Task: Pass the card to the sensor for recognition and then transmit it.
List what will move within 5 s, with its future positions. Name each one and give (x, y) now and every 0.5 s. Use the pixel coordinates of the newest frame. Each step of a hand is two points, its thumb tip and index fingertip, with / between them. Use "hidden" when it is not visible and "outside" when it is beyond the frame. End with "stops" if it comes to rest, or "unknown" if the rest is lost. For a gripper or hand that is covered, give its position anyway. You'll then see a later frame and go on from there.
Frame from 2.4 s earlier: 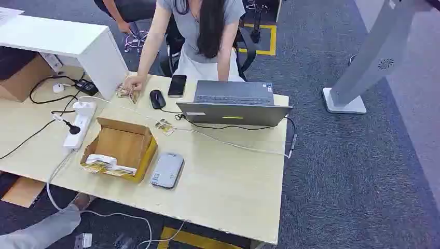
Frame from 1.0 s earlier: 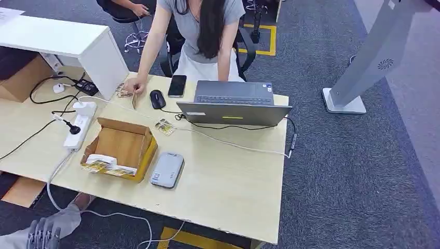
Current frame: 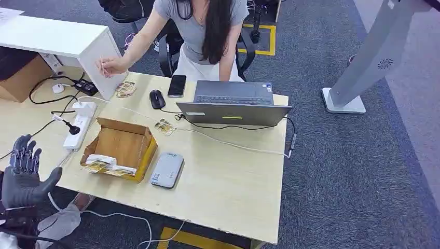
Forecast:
yellow printed card: (103, 69) (102, 98) (106, 99) (107, 96) (108, 93) (118, 105) (129, 117) (139, 129) (149, 146) (156, 161) (160, 170)
grey robot hand: (60, 169)/(39, 149) (88, 139)/(57, 105) (91, 115)/(73, 77) (97, 101)/(85, 55) (107, 103)/(94, 49) (118, 112)/(109, 74) (128, 121)/(124, 99) (140, 132)/(139, 123) (151, 148)/(151, 138) (158, 163)/(160, 154) (160, 173)/(164, 164)
seated woman's hand: (103, 65)/(100, 69) (100, 92)/(98, 97) (102, 93)/(102, 97) (103, 89)/(102, 93) (108, 81)/(103, 82) (131, 79)/(131, 77) (155, 77)/(159, 73) (174, 75)/(181, 68) stops
background person's hand: outside outside outside (140, 15)/(142, 21) (127, 31)/(126, 36) (131, 29)/(130, 35) (134, 28)/(133, 33) (137, 27)/(137, 32) (138, 28)/(138, 33) stops

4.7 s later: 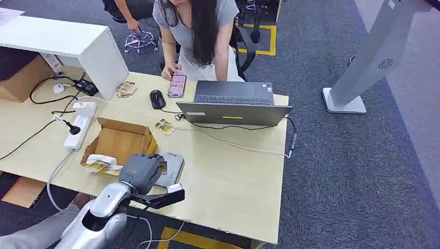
yellow printed card: (159, 167) (160, 173) (160, 172) (149, 141) (137, 111) (126, 80) (134, 85) (141, 89) (142, 91) (140, 93) (139, 95)
grey robot hand: (159, 170)/(163, 160) (161, 175)/(164, 166) (161, 175)/(164, 165) (149, 144)/(152, 134) (137, 114)/(140, 103) (126, 83)/(127, 72) (129, 92)/(130, 64) (131, 100)/(132, 56) (126, 124)/(125, 78) (117, 153)/(115, 108) (109, 181)/(105, 138)
seated woman's hand: (175, 72)/(181, 69) (176, 72)/(182, 69) (174, 78)/(184, 72) (159, 77)/(160, 68) (144, 76)/(136, 64) (129, 76)/(112, 61) (135, 78)/(123, 71) (141, 81)/(134, 82) (143, 83)/(135, 86) (144, 85)/(133, 88) (145, 87)/(131, 90)

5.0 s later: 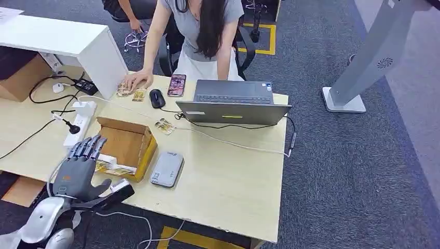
yellow printed card: (118, 171) (118, 171) (118, 171) (117, 172) (118, 172) (120, 171) (120, 160) (119, 134) (114, 111) (108, 88) (110, 76)
grey robot hand: (109, 181)/(105, 138) (108, 180)/(106, 139) (112, 182)/(110, 141) (115, 180)/(115, 146) (114, 171)/(117, 159) (113, 169)/(116, 161) (114, 157)/(116, 150) (112, 131)/(113, 124) (106, 108)/(108, 100) (101, 85)/(102, 76) (99, 81)/(97, 65)
seated woman's hand: (145, 87)/(131, 90) (145, 87)/(131, 90) (145, 87)/(129, 90) (145, 87)/(129, 88) (146, 87)/(129, 88) (145, 87)/(127, 90) (141, 86)/(119, 83) (134, 83)/(106, 76) (127, 80)/(104, 74) (120, 77)/(102, 72) (120, 75)/(103, 72)

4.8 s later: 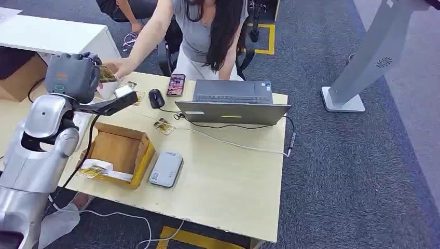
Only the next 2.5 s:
yellow printed card: (105, 74) (117, 80) (129, 86) (134, 88) stops
grey robot hand: (98, 72)/(99, 62) (101, 95)/(95, 69) (104, 118)/(91, 77) (75, 169)/(44, 154) (55, 213)/(29, 214) outside
seated woman's hand: (116, 76)/(100, 71) (125, 75)/(108, 74) (133, 73)/(116, 77) (159, 80)/(155, 74) (173, 87)/(178, 71) (171, 87)/(177, 71)

